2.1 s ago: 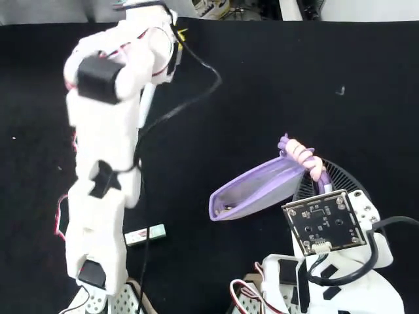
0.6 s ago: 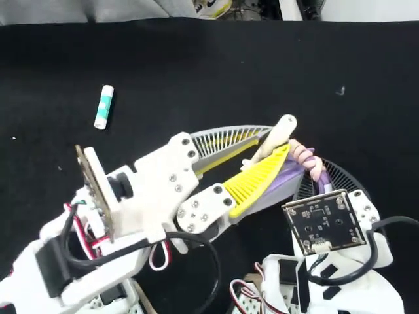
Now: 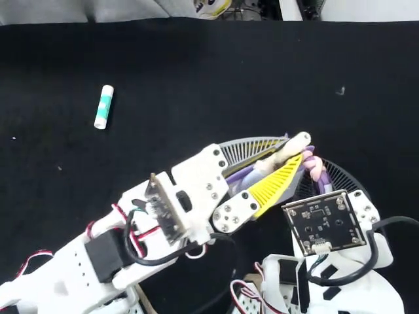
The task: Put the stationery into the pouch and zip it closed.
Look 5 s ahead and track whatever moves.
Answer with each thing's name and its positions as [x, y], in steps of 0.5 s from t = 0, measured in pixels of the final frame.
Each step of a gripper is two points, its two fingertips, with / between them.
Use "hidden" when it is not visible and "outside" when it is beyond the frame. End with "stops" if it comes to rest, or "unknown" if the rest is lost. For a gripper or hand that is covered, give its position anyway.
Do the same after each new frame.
white and pale blue pen: [268, 164] hidden [224, 203] [224, 203] [224, 203] [224, 203] [224, 203] [224, 203] [224, 203] hidden hidden
green and white glue stick: [104, 107] [104, 107] [104, 107] [104, 107] [104, 107] [104, 107] [118, 91] [148, 75] [215, 92] [251, 165] [248, 176]
left gripper: [289, 138]/[302, 154] [265, 134]/[285, 152] [139, 52]/[169, 59] [81, 51]/[105, 51] [93, 72]/[113, 74] [98, 87]/[115, 89] [118, 70]/[135, 71] [151, 52]/[171, 55] [221, 79]/[246, 96] [261, 144]/[281, 169] [254, 155]/[274, 178]

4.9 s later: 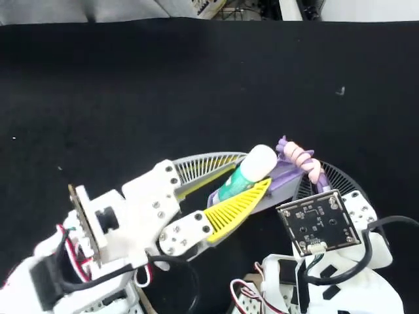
purple mesh zipper pouch: [257, 188] [259, 186] [264, 181] [268, 179] [266, 182] [264, 184] [264, 184] [264, 183] [264, 182] [255, 186] [235, 182]
white and pale blue pen: hidden [222, 196] [219, 185] hidden hidden [227, 196] hidden [227, 195] [228, 193] hidden [205, 204]
green and white glue stick: [245, 175] [252, 166] [255, 146] [264, 146] [257, 165] [252, 180] [252, 180] [252, 179] [253, 176] [231, 189] [200, 200]
left gripper: [250, 154]/[271, 179] [257, 146]/[277, 166] [258, 128]/[278, 143] [259, 111]/[280, 124] [236, 82]/[262, 93] [220, 70]/[249, 79] [236, 119]/[255, 134] [263, 135]/[278, 151] [276, 131]/[287, 137] [259, 149]/[269, 156] [225, 156]/[234, 164]

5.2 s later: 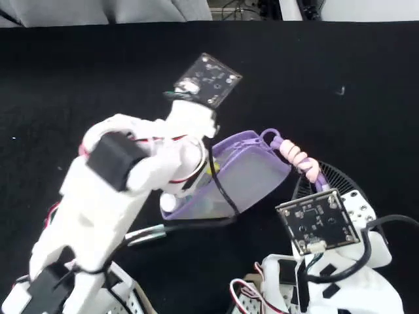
purple mesh zipper pouch: [227, 179] [219, 196] [266, 203] [267, 198] [253, 203] [219, 208] [201, 201] [200, 190] stops
white and pale blue pen: [205, 204] [204, 208] [247, 213] [252, 211] [246, 208] [222, 213] [200, 207] [190, 194] [191, 194] stops
green and white glue stick: [187, 203] [174, 213] [245, 228] [271, 239] [262, 245] [200, 240] [158, 207] [150, 172] [150, 176] [150, 181] [152, 184]
left gripper: [209, 158]/[219, 166] [166, 105]/[201, 123] [121, 125]/[153, 133] [161, 173]/[189, 196] [206, 234]/[223, 273] [206, 238]/[223, 274] [168, 217]/[191, 247] [126, 193]/[154, 215] [116, 168]/[137, 180] [106, 143]/[120, 144] [122, 152]/[130, 161]
right gripper: [304, 164]/[312, 160] [304, 164]/[314, 160] [359, 156]/[373, 152] [342, 140]/[356, 137] [302, 139]/[316, 131] [265, 138]/[277, 127] [253, 138]/[264, 127] stops

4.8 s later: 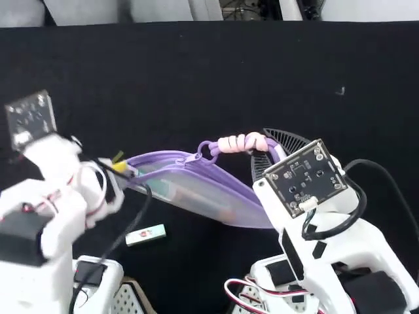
purple mesh zipper pouch: [202, 189] [201, 187] [200, 186] [205, 192] [210, 199] [221, 204] [245, 213] [265, 223] [263, 227] [247, 231] [224, 229]
white and pale blue pen: [194, 195] [194, 196] [193, 196] hidden hidden hidden [224, 204] [238, 214] [247, 218] [238, 224] [214, 222]
green and white glue stick: [151, 183] [153, 185] [152, 185] [158, 186] [165, 186] [181, 188] [216, 202] [252, 220] [260, 222] [248, 228] [221, 229]
left gripper: [122, 152]/[129, 166] [121, 150]/[132, 154] [122, 151]/[132, 153] [137, 156]/[145, 161] [151, 161]/[158, 169] [172, 167]/[180, 178] [206, 184]/[219, 197] [240, 202]/[257, 220] [229, 183]/[250, 206] [158, 137]/[193, 157] [77, 132]/[107, 139]
right gripper: [253, 139]/[263, 128] [250, 139]/[261, 129] [250, 138]/[261, 128] [253, 144]/[263, 133] [255, 150]/[266, 139] [257, 154]/[269, 142] [260, 155]/[271, 144] [261, 155]/[272, 145] [265, 153]/[275, 143] [273, 147]/[282, 140] [281, 139]/[288, 134]

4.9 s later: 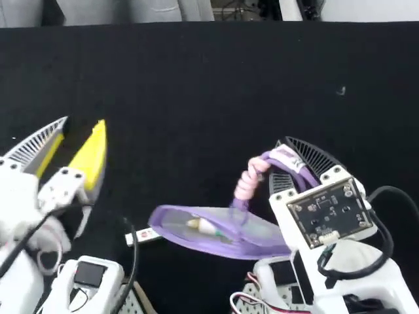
purple mesh zipper pouch: [224, 232] [223, 217] [226, 220] [224, 215] [222, 214] [222, 215] [224, 215] [223, 215] [223, 214] [223, 214] [227, 211]
white and pale blue pen: [215, 225] [209, 210] [213, 216] [216, 216] [219, 216] [219, 217] [219, 217] [219, 217] [219, 217] [219, 217] [222, 213]
green and white glue stick: [223, 232] [216, 216] [221, 222] hidden hidden hidden hidden hidden hidden hidden hidden
mint green eraser: [145, 235] [145, 235] hidden hidden hidden hidden hidden hidden [120, 181] [154, 196] [183, 196]
left gripper: [68, 116]/[103, 120] [114, 195]/[124, 215] [145, 226]/[152, 252] [148, 231]/[155, 251] [146, 229]/[151, 246] [145, 224]/[150, 240] [143, 207]/[151, 221] [129, 192]/[142, 203] [115, 176]/[133, 186] [147, 189]/[164, 202] [177, 189]/[192, 203]
right gripper: [278, 141]/[285, 136] [290, 132]/[299, 128] [296, 129]/[304, 126] [296, 129]/[303, 126] [295, 129]/[303, 126] [296, 129]/[303, 126] [296, 129]/[304, 125] [296, 128]/[303, 124] [295, 126]/[303, 123] [295, 126]/[302, 123] [300, 124]/[308, 121]

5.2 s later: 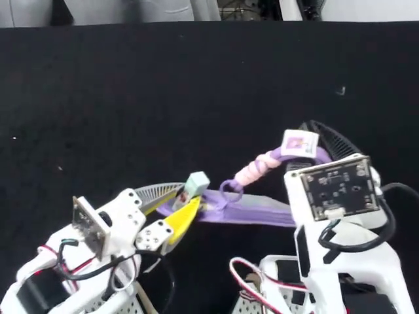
purple mesh zipper pouch: [229, 209] [237, 201] [244, 194] [253, 184] [270, 163] [270, 141] [237, 142] [213, 156] [209, 154] [211, 151] [212, 149]
white and pale blue pen: [225, 211] hidden hidden hidden hidden [264, 156] [249, 157] [223, 163] [221, 158] stops
green and white glue stick: hidden hidden hidden [266, 195] [270, 173] [268, 149] [238, 148] [212, 160] [213, 155] [216, 152] [213, 149]
mint green eraser: [191, 192] hidden hidden hidden hidden [268, 145] [284, 137] [255, 131] [246, 127] [245, 133] [243, 134]
left gripper: [185, 184]/[200, 197] [197, 172]/[214, 184] [209, 160]/[228, 172] [204, 147]/[225, 158] [131, 135]/[155, 138] [98, 126]/[123, 124] [123, 126]/[147, 127] [156, 152]/[178, 163] [174, 154]/[198, 174] [184, 136]/[208, 160] [192, 131]/[209, 149]
right gripper: [303, 123]/[312, 120] [317, 119]/[327, 117] [332, 116]/[342, 114] [343, 101]/[354, 99] [341, 41]/[354, 39] [334, 3]/[350, 2] [294, 4]/[310, 2] [261, 9]/[273, 5] [249, 14]/[260, 11] [235, 24]/[246, 20] [233, 30]/[243, 26]

